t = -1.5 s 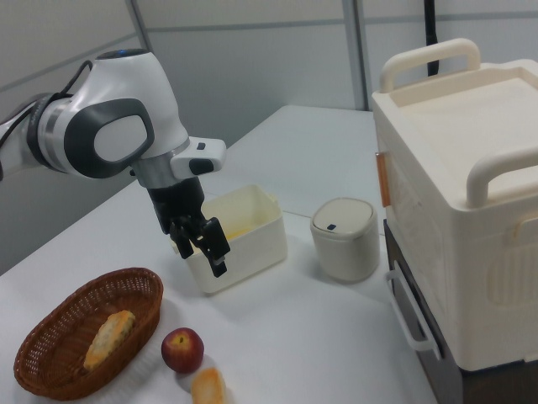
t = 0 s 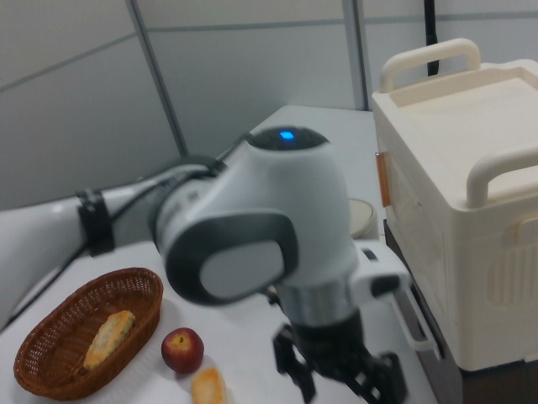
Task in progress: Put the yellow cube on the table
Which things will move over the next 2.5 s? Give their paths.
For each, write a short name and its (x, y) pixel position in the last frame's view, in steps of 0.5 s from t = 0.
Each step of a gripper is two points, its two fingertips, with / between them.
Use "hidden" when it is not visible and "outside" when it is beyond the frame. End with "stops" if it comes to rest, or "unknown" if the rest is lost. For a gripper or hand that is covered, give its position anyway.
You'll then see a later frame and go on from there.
yellow cube: hidden hidden hidden hidden (312, 354) (280, 342)
gripper: outside/(315, 402) outside outside outside (313, 342)/(284, 333) (270, 315)/(238, 305)

